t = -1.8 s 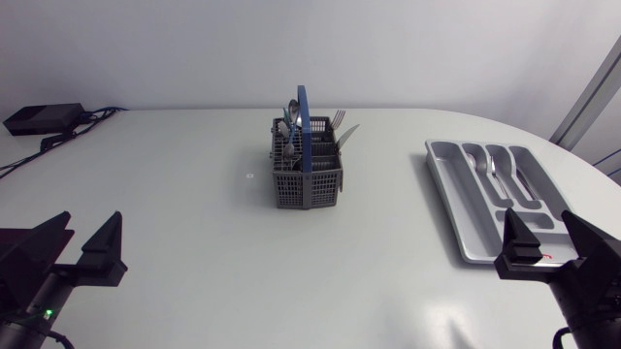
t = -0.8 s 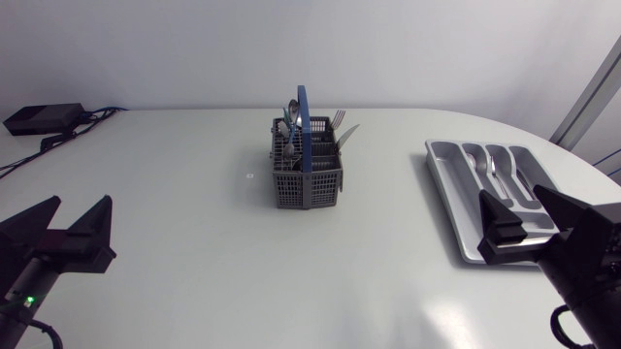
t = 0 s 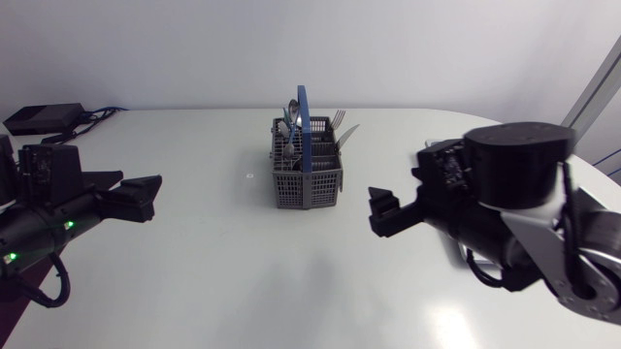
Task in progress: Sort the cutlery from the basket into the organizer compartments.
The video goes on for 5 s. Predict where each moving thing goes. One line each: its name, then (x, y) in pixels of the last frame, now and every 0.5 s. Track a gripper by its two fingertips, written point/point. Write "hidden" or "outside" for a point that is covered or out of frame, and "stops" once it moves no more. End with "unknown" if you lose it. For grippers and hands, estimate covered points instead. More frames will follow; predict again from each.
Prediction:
gray cutlery basket with blue handle: (307, 158) (307, 158) (305, 159) (305, 164) (316, 183) (329, 202) (329, 202) (329, 202) (327, 204) (314, 210) (304, 212)
green plastic spoon: (288, 128) (288, 128) (288, 129) (285, 134) (287, 154) (296, 172) (296, 172) (296, 172) (291, 175) (272, 199) (258, 218)
shiny metal teaspoon: (290, 161) (290, 161) hidden hidden (304, 194) (318, 215) (318, 215) (318, 215) (322, 218) (330, 221) (335, 221)
dark metal teaspoon: (297, 175) (297, 175) hidden hidden hidden (336, 232) (336, 232) (336, 232) (343, 232) (352, 225) (357, 217)
robot's left gripper: (127, 181)/(167, 186) (159, 186)/(192, 197) (170, 183)/(201, 194) (172, 184)/(202, 195) (179, 186)/(209, 198) (200, 178)/(227, 192) (249, 153)/(260, 157) (278, 157)/(282, 158) (281, 176)/(284, 177) (261, 200)/(263, 202) (239, 222)/(241, 225)
robot's right gripper: (367, 192)/(413, 173) (313, 170)/(352, 150) (288, 155)/(317, 140) (291, 148)/(300, 144) (322, 183)/(329, 178) (341, 204)/(370, 179) (383, 218)/(393, 207) (377, 237)/(378, 235) (376, 230)/(376, 229) (375, 209)/(376, 208) (366, 186)/(366, 185)

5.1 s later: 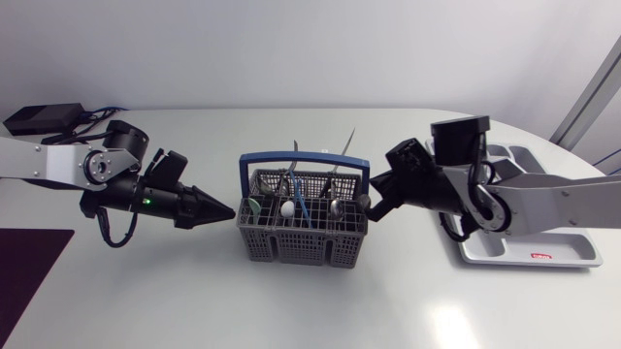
gray cutlery basket with blue handle: (304, 211) (304, 211) (303, 209) (303, 199) stops
green plastic spoon: (258, 219) (258, 219) (258, 219) (259, 208) (259, 208) (259, 208) (259, 208) (259, 208) (259, 208) (257, 204) (255, 200)
shiny metal teaspoon: (335, 220) (335, 220) (334, 218) (333, 207) stops
dark metal teaspoon: (357, 215) (357, 215) (356, 212) (354, 201) stops
robot's left gripper: (234, 219)/(236, 222) (236, 221)/(238, 225) (239, 223)/(241, 227) (242, 213)/(244, 216) (230, 219)/(233, 224) (215, 180)/(225, 206) (240, 186)/(242, 228) (257, 179)/(255, 205) (257, 195)/(255, 206) (256, 196)/(256, 198) (255, 188)/(255, 189)
robot's right gripper: (370, 183)/(371, 183) (377, 208)/(378, 207) (363, 219)/(364, 218) (360, 207)/(361, 206) (368, 207)/(375, 201) (372, 230)/(400, 200) (368, 246)/(396, 209) (366, 256)/(392, 217) (367, 264)/(393, 225) (368, 269)/(394, 230) (363, 274)/(388, 232)

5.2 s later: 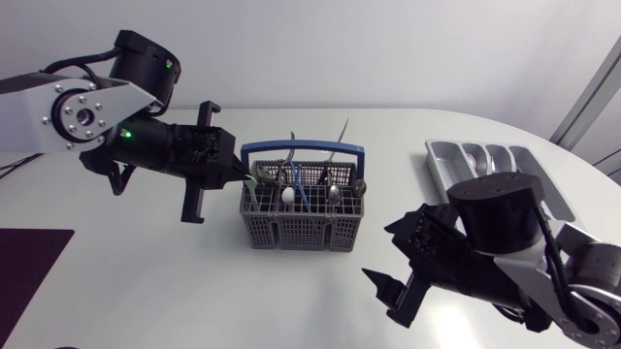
green plastic spoon: (254, 198) (243, 185) (231, 172) (260, 175) (299, 181) (338, 188) (342, 188) (339, 193) (374, 213) (438, 225) (473, 238)
robot's left gripper: (249, 185)/(249, 185) (242, 171)/(242, 171) (220, 152)/(220, 153) (233, 166)/(233, 166) (302, 175)/(302, 175) (322, 181)/(322, 181) (318, 176)/(318, 176) (317, 178)/(322, 180) (280, 109)/(295, 112) (303, 140)/(323, 151) (320, 181)/(338, 194)
robot's right gripper: (362, 274)/(387, 231) (358, 275)/(384, 229) (357, 273)/(383, 225) (349, 256)/(379, 206) (333, 227)/(365, 183) (330, 201)/(346, 181) (333, 192)/(339, 185) (332, 194)/(334, 191) (370, 213)/(372, 210) (430, 231)/(432, 228) (461, 241)/(463, 238)

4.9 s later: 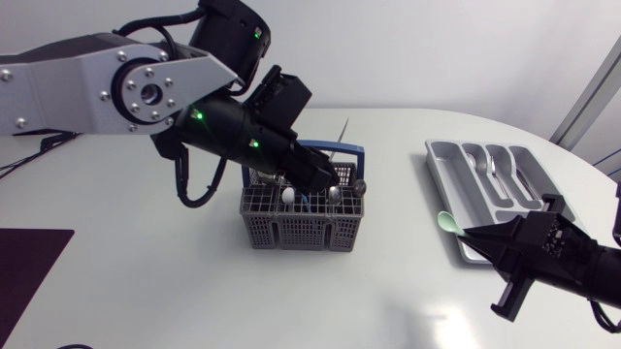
green plastic spoon: (469, 236) (497, 239) (528, 236) (538, 245) (536, 253) stops
robot's left gripper: (320, 179)/(339, 192) (319, 197)/(336, 210) (323, 200)/(340, 212) (323, 198)/(341, 210) (318, 204)/(336, 215) (319, 192)/(340, 203) (323, 192)/(341, 201) (326, 193)/(337, 198) (332, 196)/(340, 199) (336, 199)/(338, 200) (336, 203)/(336, 203)
robot's right gripper: (457, 238)/(458, 235) (488, 238)/(489, 236) (516, 241)/(517, 239) (531, 247)/(532, 244) (535, 250)/(537, 237) (521, 240)/(527, 211) (477, 251)/(485, 216) (460, 261)/(469, 225) stops

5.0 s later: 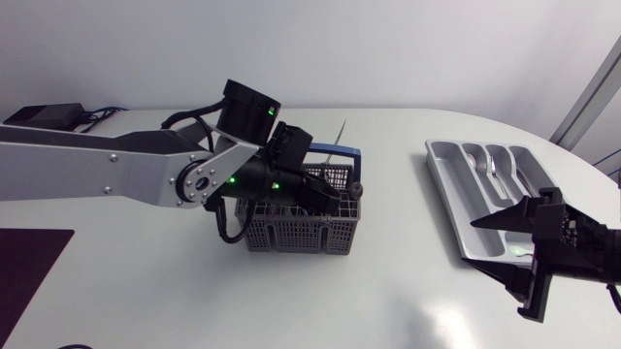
shiny metal teaspoon: (328, 208) (324, 196) (320, 170) (340, 199) (359, 232) (371, 254) (377, 257) (415, 248) (492, 228) (542, 230) (558, 235)
robot's left gripper: (336, 203)/(336, 203) (328, 183)/(328, 183) (322, 155)/(322, 155) (342, 187)/(342, 187) (367, 242)/(367, 242) (369, 249)/(369, 249) (366, 245)/(367, 245) (336, 168)/(354, 175) (334, 166)/(355, 195) (342, 174)/(351, 218) (352, 175)/(348, 222)
robot's right gripper: (458, 263)/(468, 226) (451, 264)/(461, 226) (447, 265)/(457, 226) (415, 258)/(421, 213) (378, 275)/(380, 229) (365, 273)/(365, 256) (364, 270)/(364, 268) (404, 247)/(404, 247) (485, 227)/(485, 227) (536, 236)/(536, 236) (556, 240)/(556, 240)

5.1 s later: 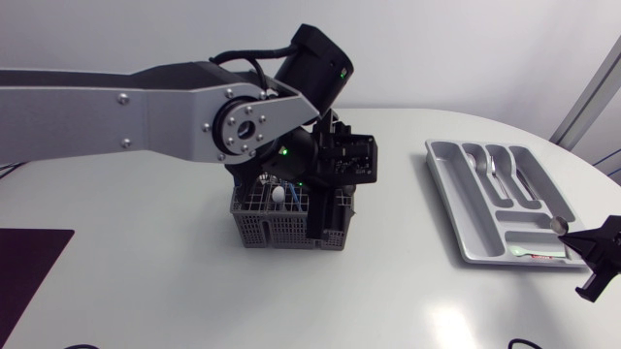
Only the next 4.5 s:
shiny metal teaspoon: (562, 236) (561, 241) (537, 255) stops
robot's left gripper: (353, 175)/(349, 222) (353, 179)/(347, 227) (354, 177)/(345, 225) (353, 186)/(342, 232) (328, 207)/(326, 252) (312, 207)/(321, 252) (304, 202)/(322, 240) (302, 194)/(322, 229) stops
robot's right gripper: (557, 240)/(557, 240) (555, 246)/(556, 245) (544, 263)/(556, 247) (511, 259)/(524, 237) (437, 230)/(449, 211) (386, 203)/(399, 192) (352, 190)/(366, 183) (346, 194)/(357, 190) (342, 188)/(347, 187) (342, 181)/(342, 181)

